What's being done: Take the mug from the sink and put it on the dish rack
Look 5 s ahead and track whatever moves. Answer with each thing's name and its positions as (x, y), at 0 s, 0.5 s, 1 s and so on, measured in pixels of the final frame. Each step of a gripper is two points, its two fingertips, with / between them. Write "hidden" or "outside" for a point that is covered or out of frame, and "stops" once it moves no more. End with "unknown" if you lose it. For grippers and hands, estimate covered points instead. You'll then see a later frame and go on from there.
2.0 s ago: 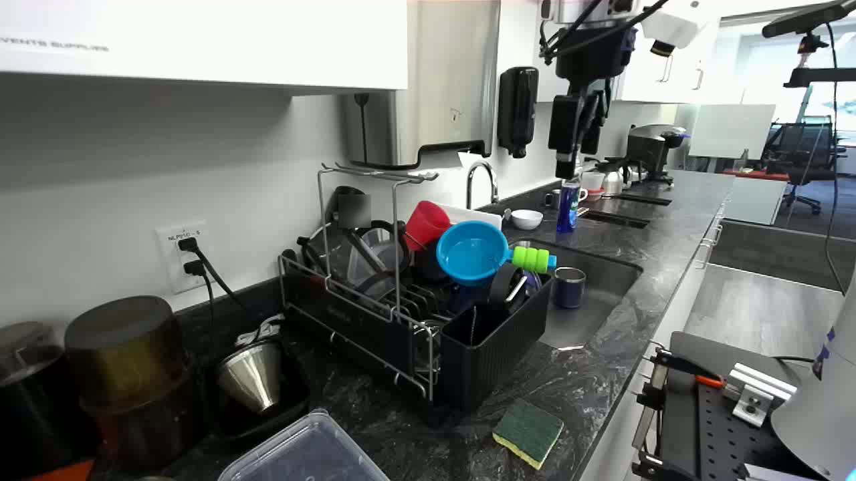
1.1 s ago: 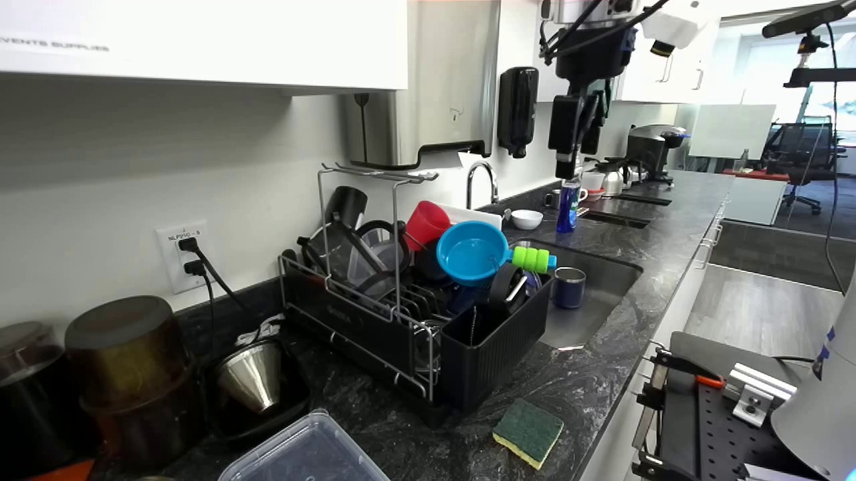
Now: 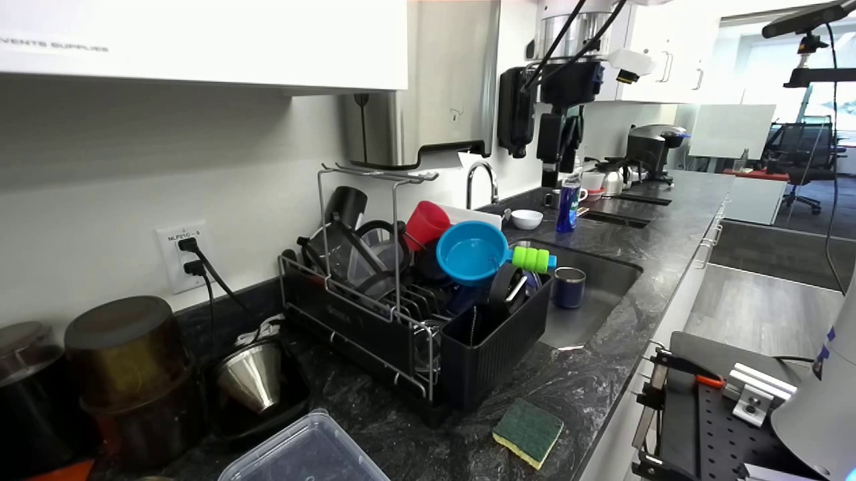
black robot gripper: (548, 186)/(567, 172) (532, 184)/(550, 174) (535, 179)/(551, 169) (539, 174)/(555, 165) (538, 175)/(555, 166) (539, 178)/(556, 169) (548, 178)/(561, 171) (558, 179)/(565, 172) (567, 181)/(569, 174) (572, 187)/(571, 180) (577, 193)/(573, 187)

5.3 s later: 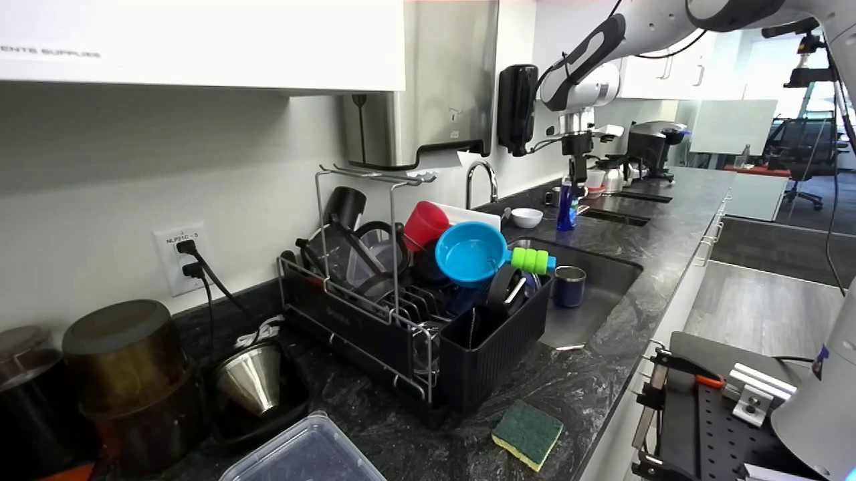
black robot gripper: (580, 198)/(574, 191) (598, 214)/(588, 210) (620, 230)/(604, 229) (636, 245)/(612, 243) (631, 254)/(605, 250) (625, 263)/(598, 258) (618, 271)/(590, 265) (605, 274)/(578, 268) (596, 276)/(569, 269) (594, 278)/(568, 270) (594, 283)/(568, 273)

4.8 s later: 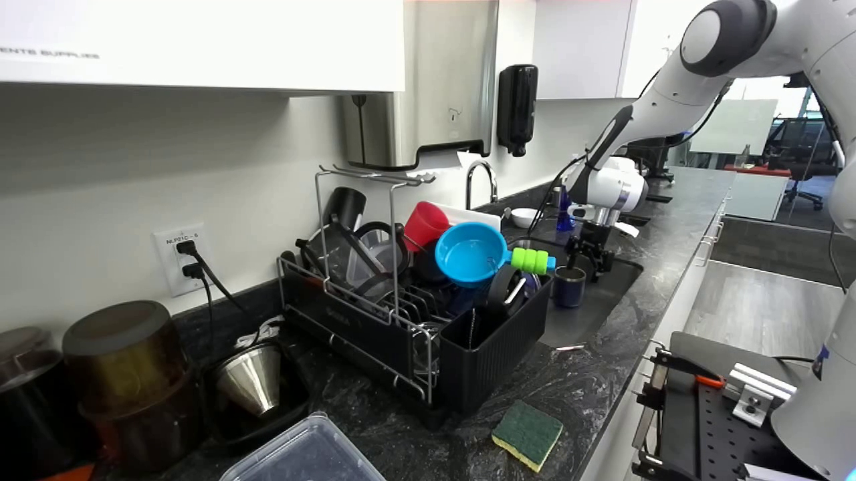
dark blue mug: (568, 287) (568, 287) (568, 287) (568, 287) (568, 287) (568, 281) (571, 264) (593, 237) (614, 213) (627, 208) (629, 200)
black robot gripper: (594, 281)/(568, 271) (594, 286)/(568, 276) (593, 292)/(568, 281) (591, 298)/(568, 286) (585, 296)/(574, 288) (581, 286)/(576, 283) (585, 269)/(580, 266) (609, 239)/(603, 236) (632, 212)/(626, 209) (645, 205)/(639, 202) (646, 194)/(640, 191)

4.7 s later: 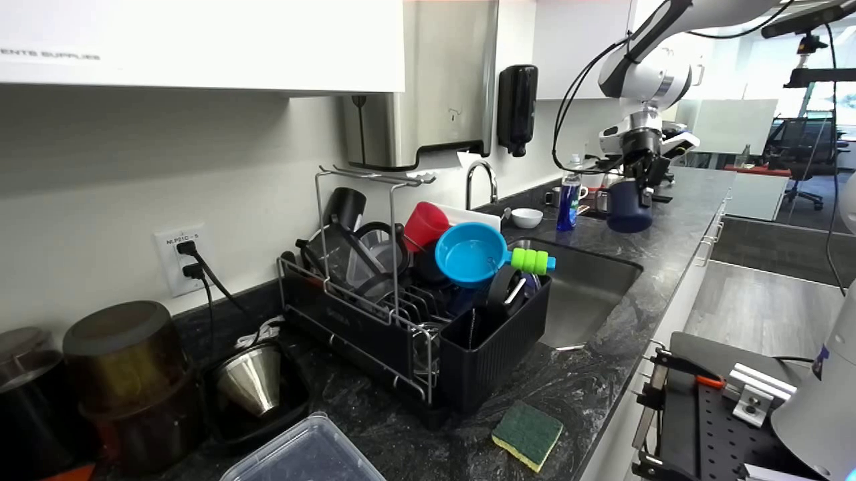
dark blue mug: (629, 206) (629, 194) (616, 183) (611, 192) (607, 204) (606, 207) (606, 207) (606, 207) (605, 207) (583, 201) (580, 179)
black robot gripper: (646, 202)/(641, 199) (646, 187)/(639, 184) (634, 178)/(628, 174) (629, 187)/(623, 183) (624, 200)/(619, 196) (623, 203)/(618, 199) (623, 203)/(618, 199) (623, 203)/(618, 199) (622, 203)/(617, 199) (603, 198)/(598, 193) (603, 178)/(597, 173)

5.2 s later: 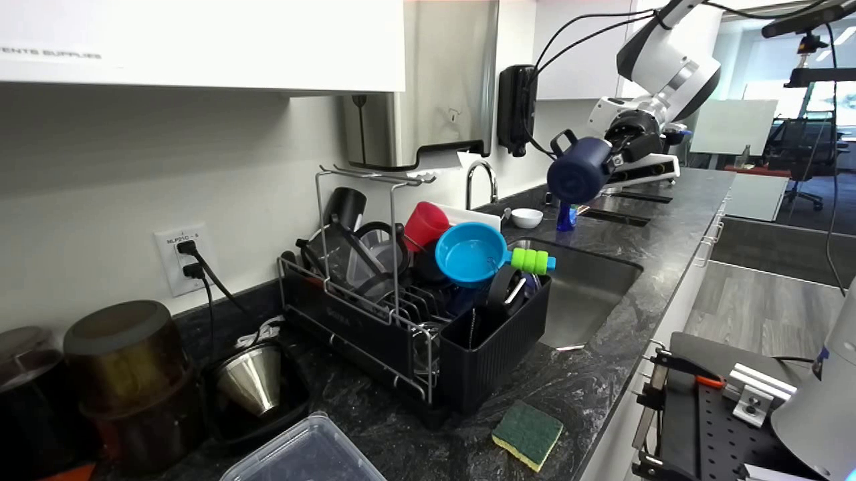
dark blue mug: (579, 170) (563, 183) (547, 196) (529, 200) (518, 198) (511, 194) (499, 200) (487, 208) (472, 215) (456, 217) (447, 220)
black robot gripper: (603, 170)/(598, 164) (589, 184)/(584, 178) (575, 199)/(570, 191) (558, 204)/(553, 196) (550, 200)/(544, 192) (545, 197)/(539, 189) (534, 203)/(528, 195) (522, 212)/(516, 204) (507, 219)/(502, 211) (489, 223)/(484, 213) (478, 225)/(472, 216)

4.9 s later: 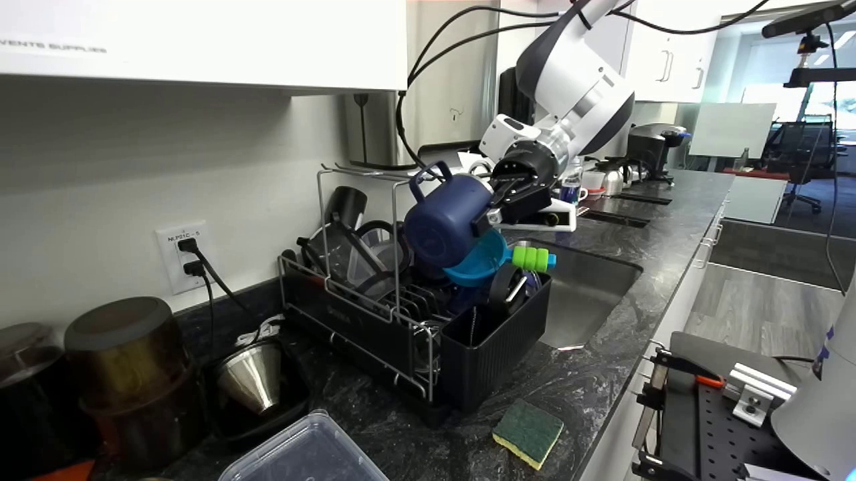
black robot gripper: (479, 224)/(473, 215) (474, 226)/(468, 217) (470, 228)/(465, 219) (475, 228)/(462, 213) (486, 227)/(457, 200) (491, 222)/(452, 190) (489, 211)/(452, 180) (496, 196)/(457, 176) (507, 174)/(469, 163) (543, 149)/(504, 143) (583, 134)/(551, 128)

